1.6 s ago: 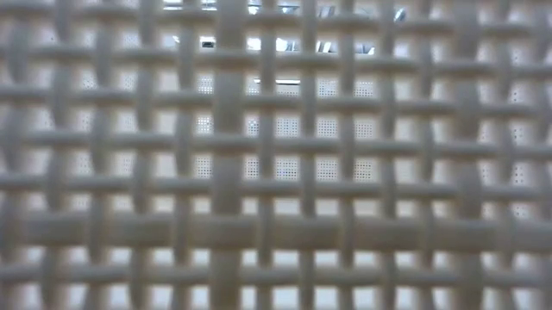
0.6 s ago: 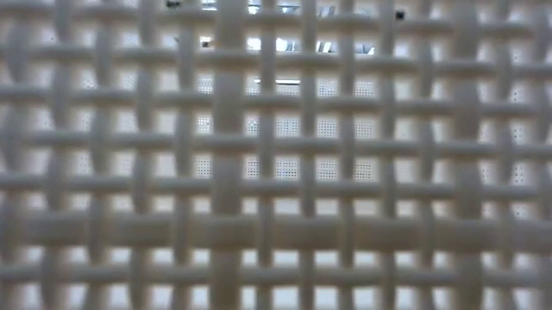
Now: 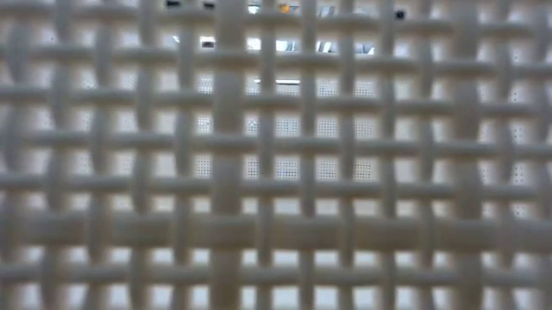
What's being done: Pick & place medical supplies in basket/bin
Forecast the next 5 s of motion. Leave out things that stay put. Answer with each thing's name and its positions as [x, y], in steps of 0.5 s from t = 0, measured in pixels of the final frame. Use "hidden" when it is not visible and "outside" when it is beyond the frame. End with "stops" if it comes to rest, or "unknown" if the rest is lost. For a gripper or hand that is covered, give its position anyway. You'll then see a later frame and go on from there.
orange and white medical item: [284, 10] [291, 44] [309, 46] stops

